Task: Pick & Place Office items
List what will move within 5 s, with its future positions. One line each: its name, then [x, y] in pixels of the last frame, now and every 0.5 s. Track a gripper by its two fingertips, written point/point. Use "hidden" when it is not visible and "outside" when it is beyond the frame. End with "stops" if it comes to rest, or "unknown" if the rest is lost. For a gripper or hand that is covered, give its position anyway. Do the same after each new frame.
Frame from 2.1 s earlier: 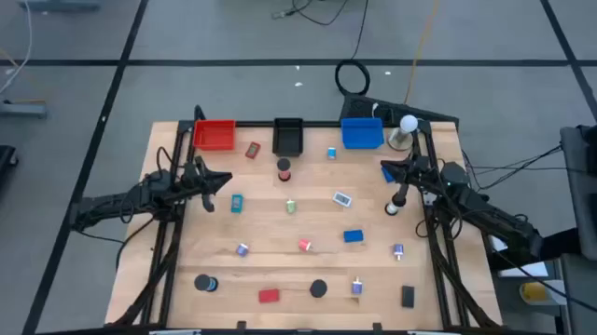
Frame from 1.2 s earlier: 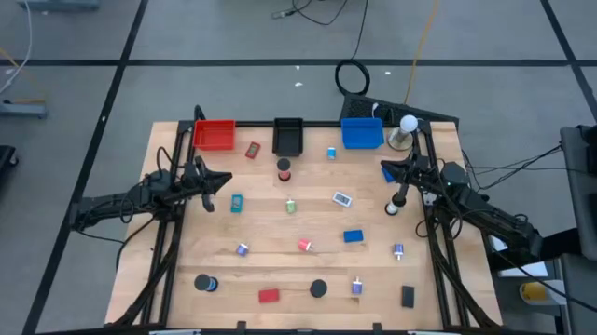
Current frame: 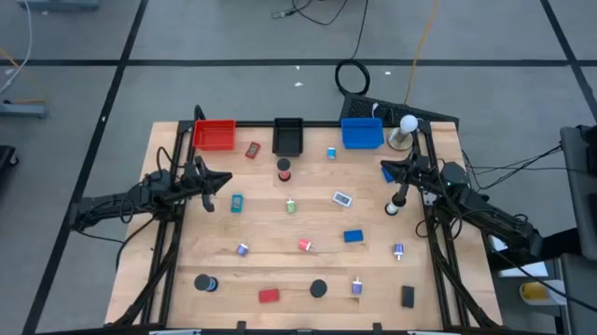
robot's right gripper: [379, 166]/[379, 166] [379, 166]/[379, 166] [379, 166]/[379, 166] [379, 166]/[379, 166] [379, 166]/[379, 166] [379, 166]/[379, 166] [398, 153]/[398, 153] [380, 155]/[380, 155] [355, 159]/[355, 159] [367, 179]/[367, 179] [397, 194]/[401, 191]

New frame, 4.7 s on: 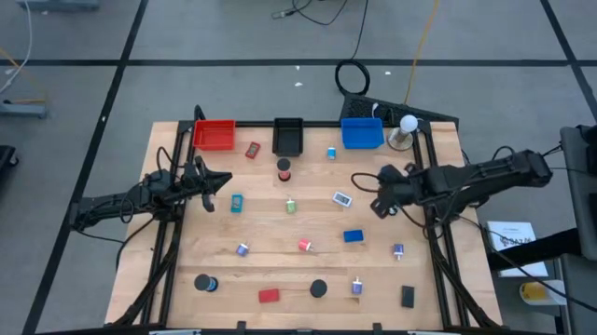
white bottle with black cap: [396, 204] hidden hidden hidden hidden hidden hidden [369, 126] stops
robot's right gripper: [381, 189]/[381, 189] [399, 196]/[409, 189] [394, 206]/[408, 195] [390, 206]/[401, 197] [386, 206]/[394, 199] [363, 144]/[372, 139] [365, 121]/[374, 118] [364, 125]/[372, 120] [364, 126]/[372, 122] [365, 125]/[374, 121] [366, 119]/[380, 113]

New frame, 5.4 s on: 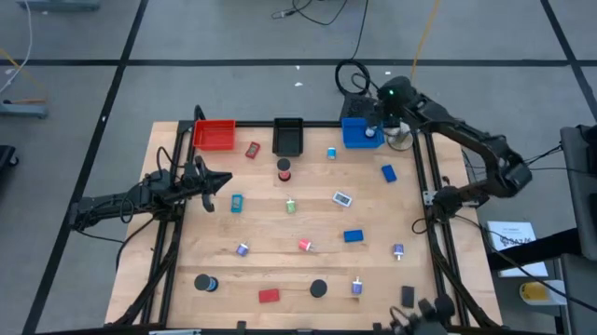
robot's left gripper: [232, 174]/[233, 176] [232, 174]/[233, 176] [232, 174]/[233, 176] [232, 174]/[233, 176] [232, 174]/[233, 176] [232, 174]/[233, 176] [228, 173]/[228, 175] [234, 177]/[234, 178] [250, 189]/[250, 190] [254, 207]/[254, 207] [257, 215]/[257, 215]
robot's right gripper: [373, 107]/[385, 101] [356, 140]/[357, 140] [354, 157]/[354, 157] [353, 160]/[353, 160] [344, 188]/[344, 188] [345, 199]/[345, 199] stops

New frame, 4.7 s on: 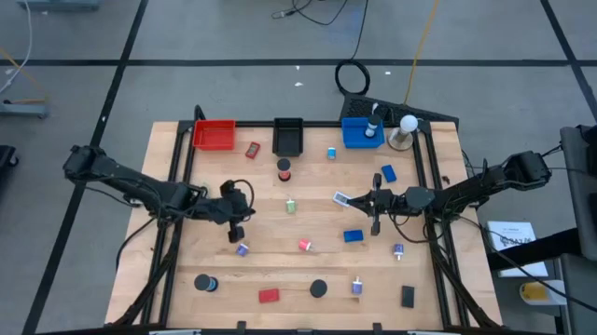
robot's left gripper: [256, 212]/[256, 212] [257, 213]/[258, 214] [253, 208]/[262, 219] [243, 206]/[252, 214] [232, 201]/[247, 212] [229, 197]/[243, 206] [231, 199]/[244, 207] [234, 202]/[241, 207] [243, 200]/[247, 207] [239, 188]/[244, 194] [226, 141]/[234, 145]

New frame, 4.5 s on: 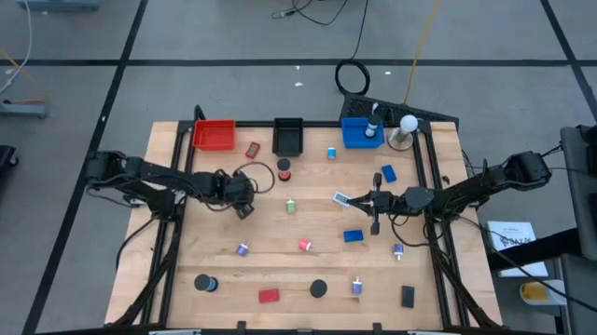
robot's left gripper: [239, 188]/[244, 194] [226, 141]/[234, 145] [219, 127]/[227, 128] [219, 132]/[227, 133] [221, 133]/[229, 134] [223, 134]/[231, 134] [223, 134]/[234, 134] [221, 127]/[230, 129] [260, 143]/[261, 145] [268, 169]/[269, 170] [282, 192]/[282, 192]

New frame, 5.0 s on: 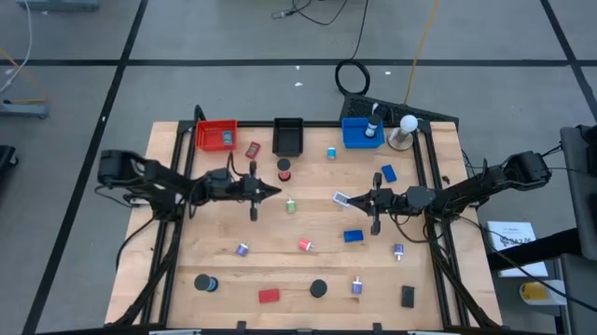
small purple glue bottle: [398, 250] hidden hidden hidden hidden hidden hidden hidden hidden hidden [364, 207]
robot's right gripper: [347, 200]/[347, 200] [344, 193]/[344, 193] [368, 219]/[368, 218] [398, 236]/[398, 236] [401, 252]/[409, 246] [394, 254]/[405, 247] [393, 244]/[399, 239] [366, 214]/[371, 208] [363, 214]/[369, 205] [356, 200]/[363, 188] [366, 199]/[366, 198]

